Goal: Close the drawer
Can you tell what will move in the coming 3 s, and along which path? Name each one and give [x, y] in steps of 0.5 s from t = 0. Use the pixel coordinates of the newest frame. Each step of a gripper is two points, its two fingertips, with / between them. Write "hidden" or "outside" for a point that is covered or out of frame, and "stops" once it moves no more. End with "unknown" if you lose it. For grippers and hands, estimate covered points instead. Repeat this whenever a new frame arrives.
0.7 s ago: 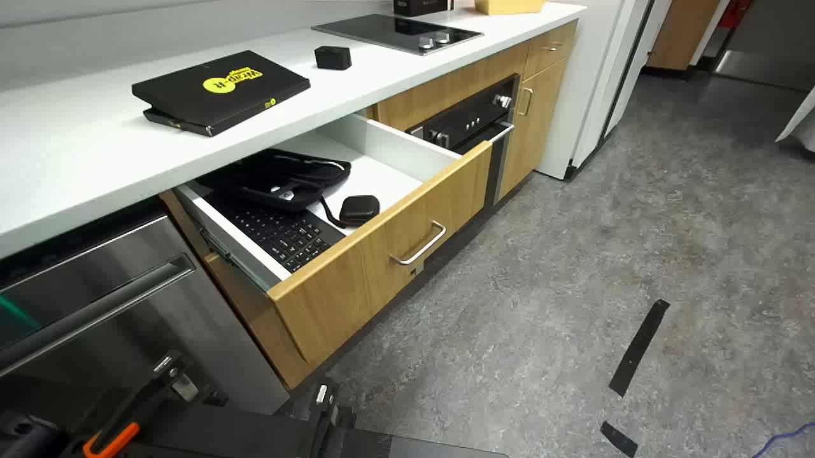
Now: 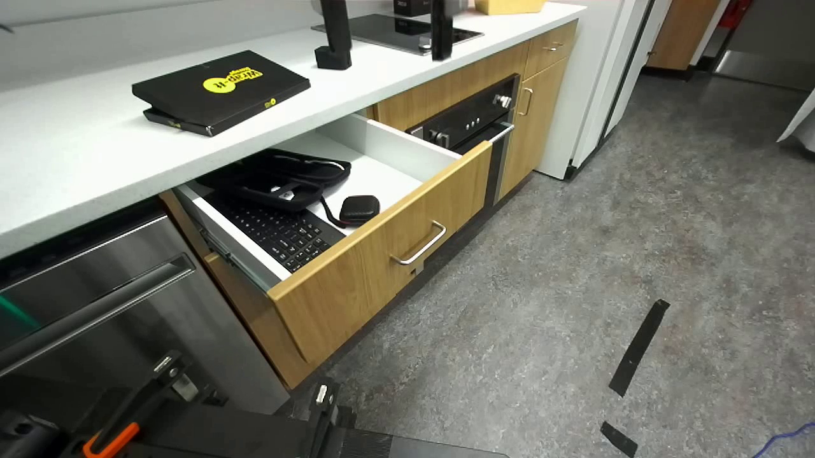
wooden drawer with metal handle: [346, 221] [346, 221] [346, 221] [346, 221] [342, 219] [310, 203] [283, 189]
black robot gripper: [343, 67]/[441, 60] [417, 164]/[488, 182] [424, 175]/[493, 194] [444, 207]/[499, 230] [454, 231]/[496, 254] [412, 221]/[447, 242] [378, 210]/[411, 229]

